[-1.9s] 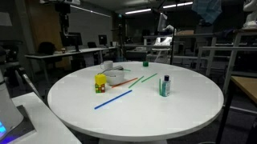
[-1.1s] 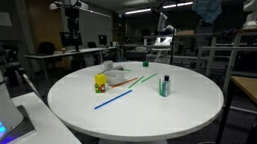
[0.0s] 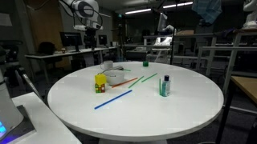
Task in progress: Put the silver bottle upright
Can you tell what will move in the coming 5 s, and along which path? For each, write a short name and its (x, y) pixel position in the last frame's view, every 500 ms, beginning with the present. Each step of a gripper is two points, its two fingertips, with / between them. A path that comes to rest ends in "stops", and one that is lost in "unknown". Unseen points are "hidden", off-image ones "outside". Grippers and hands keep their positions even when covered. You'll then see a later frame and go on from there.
gripper: (93, 51)/(87, 49) (99, 56)/(92, 55) (102, 57)/(95, 55) (103, 56)/(97, 55) (103, 57)/(97, 55) (103, 58)/(97, 56) (105, 61)/(98, 59) (106, 65)/(100, 63) (103, 70)/(98, 68) (101, 73)/(96, 70) (101, 73)/(96, 71)

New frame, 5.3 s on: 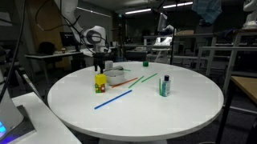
silver bottle: (112, 71) (112, 71) (112, 71) (113, 71) (113, 71) (113, 70) (112, 70) (111, 69) (112, 68) (114, 66) (116, 65)
gripper: (102, 74)/(97, 71) (102, 75)/(97, 73) (103, 76)/(98, 73) (103, 76)/(98, 73) (102, 77)/(99, 75) (102, 77)/(99, 75) (101, 75)/(98, 74) (101, 73)/(98, 72) (102, 69)/(99, 68) (105, 64)/(102, 63) (107, 62)/(104, 61)

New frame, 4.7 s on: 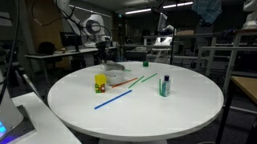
silver bottle: (114, 66) (116, 64) (118, 62) (120, 58) (118, 57) (115, 58) (111, 59) (107, 60) (102, 60) (98, 62) (93, 64)
gripper: (106, 64)/(103, 63) (108, 61)/(105, 60) (110, 58)/(107, 57) (112, 54)/(109, 54) (110, 52)/(108, 52) (107, 51)/(104, 51) (103, 52)/(101, 52) (100, 51)/(97, 51) (96, 50)/(93, 50) (92, 51)/(89, 50) (89, 52)/(86, 51)

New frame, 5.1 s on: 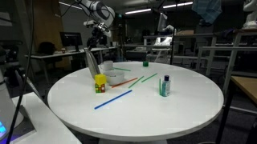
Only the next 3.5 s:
silver bottle: (92, 64) (88, 65) (86, 66) stops
gripper: (89, 51)/(86, 51) (86, 52)/(84, 51) (85, 52)/(83, 51) (84, 53)/(82, 52) (84, 53)/(82, 52) (86, 51)/(82, 50) (88, 49)/(84, 47) (91, 40)/(87, 39)

